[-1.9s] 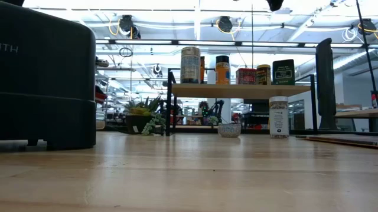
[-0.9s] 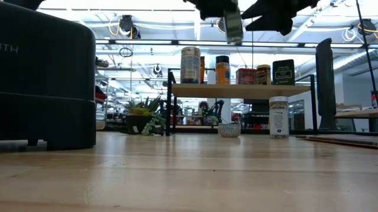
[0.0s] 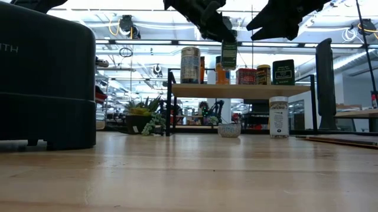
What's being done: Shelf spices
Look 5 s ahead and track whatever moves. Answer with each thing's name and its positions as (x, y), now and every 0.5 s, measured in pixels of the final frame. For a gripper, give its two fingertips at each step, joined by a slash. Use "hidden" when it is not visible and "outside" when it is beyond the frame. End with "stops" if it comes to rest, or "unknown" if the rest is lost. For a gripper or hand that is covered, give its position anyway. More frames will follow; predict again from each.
green spice jar: (229, 50) (228, 55) (226, 60) (225, 63) (224, 65) (224, 65) (223, 66) (221, 66) (219, 66) stops
robot's left gripper: (230, 41)/(233, 38) (229, 45)/(231, 43) (228, 53)/(230, 51) (227, 54)/(229, 52) (226, 59)/(228, 58) (226, 59)/(228, 58) (224, 61)/(226, 60) (222, 62)/(225, 62) (223, 60)/(225, 61) (222, 54)/(224, 55) (223, 45)/(225, 46)
robot's right gripper: (248, 29)/(252, 38) (247, 33)/(252, 38) (243, 47)/(248, 49) (240, 53)/(246, 55) stops

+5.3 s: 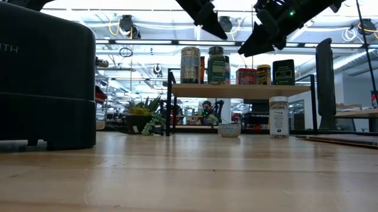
robot's left gripper: (224, 37)/(226, 38) outside outside outside outside outside outside outside (208, 17)/(209, 14) (213, 34)/(216, 36) (219, 36)/(220, 34)
robot's right gripper: (240, 53)/(245, 56) (228, 51)/(228, 55) (201, 62)/(204, 63) (201, 70)/(207, 68) (202, 71)/(208, 70) (198, 62)/(203, 62) (232, 49)/(236, 52) (280, 70)/(281, 72) (296, 74)/(300, 77) (290, 98)/(300, 100) (274, 93)/(287, 97)

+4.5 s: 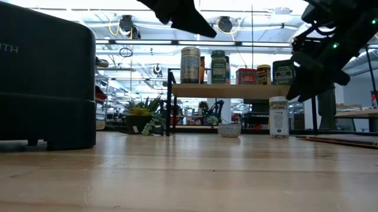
white-lidded seasoning jar: (279, 118) (278, 118) (277, 118) (276, 118) (276, 118) (275, 118) (272, 118) (270, 118) stops
robot's left gripper: (213, 34)/(216, 36) (219, 36)/(220, 34) (219, 35)/(220, 33) (220, 33)/(221, 31) (221, 30)/(221, 27) (221, 30)/(221, 27) (221, 30)/(220, 27) (218, 34)/(218, 31) stops
robot's right gripper: (290, 98)/(300, 100) (274, 93)/(287, 97) (270, 97)/(286, 101) (271, 109)/(288, 111) (267, 103)/(285, 105) (269, 104)/(285, 106) (274, 106)/(279, 107) (274, 110)/(280, 110) (265, 101)/(284, 103) (256, 114)/(278, 116) (253, 113)/(277, 115)

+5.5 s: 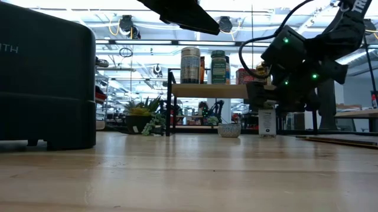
white-lidded seasoning jar: (267, 118) (267, 118) (269, 117) (267, 116) (268, 115) (284, 112) (300, 110) stops
robot's left gripper: (219, 32)/(218, 29) (220, 31)/(219, 28) (220, 32)/(218, 29) (219, 32)/(218, 29) (219, 33)/(218, 30) (218, 34)/(217, 30) (218, 34)/(217, 30) (220, 32)/(219, 27) (221, 30)/(220, 23) (221, 30)/(220, 23) (223, 55)/(223, 51)
robot's right gripper: (251, 108)/(275, 111) (253, 111)/(272, 113) (256, 111)/(270, 113) (252, 111)/(265, 114) (249, 115)/(259, 118) (261, 117)/(263, 120) (286, 122)/(275, 125) (291, 114)/(276, 120) (299, 118)/(289, 121) (307, 114)/(298, 122) (306, 87)/(295, 100)

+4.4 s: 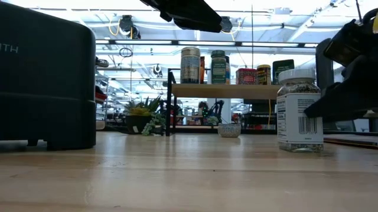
white-lidded seasoning jar: (300, 111) (300, 111) (300, 111) (300, 111) (300, 111) (300, 111) (300, 111) (295, 107) (286, 92) (281, 66) (274, 43)
robot's left gripper: (221, 30)/(220, 23) (222, 45)/(220, 40) (241, 71)/(243, 68) (246, 84)/(249, 82) (233, 99)/(236, 100) (228, 105)/(229, 107) (228, 105)/(229, 107) (228, 105)/(230, 106) (245, 86)/(249, 81) (257, 64)/(264, 55) (252, 43)/(260, 35)
robot's right gripper: (306, 114)/(297, 121) (307, 97)/(296, 109) (312, 47)/(297, 69) (308, 27)/(291, 47) (312, 51)/(291, 71) (310, 71)/(287, 85) (300, 75)/(284, 84) (297, 77)/(285, 84) (286, 58)/(277, 66) (270, 34)/(264, 45) (268, 16)/(263, 27)

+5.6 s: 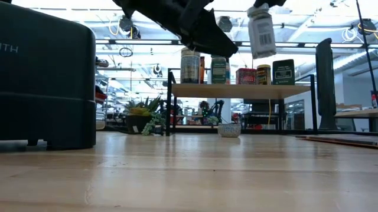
white-lidded seasoning jar: (261, 31) (250, 40) (249, 44) (250, 47) (250, 52) (248, 59) (247, 67) (247, 68) (247, 69) (252, 69) (252, 69)
robot's left gripper: (232, 54)/(236, 51) (232, 54)/(235, 50) (228, 59)/(229, 56) (225, 64)/(226, 62) stops
robot's right gripper: (257, 8)/(255, 16) (247, 20)/(247, 24) (245, 25)/(246, 30) (247, 28)/(248, 33) (248, 33)/(248, 38) (247, 41)/(247, 46) (243, 48)/(244, 52) (245, 48)/(245, 53) (245, 54)/(245, 59) (249, 52)/(249, 56) (249, 52)/(250, 57)

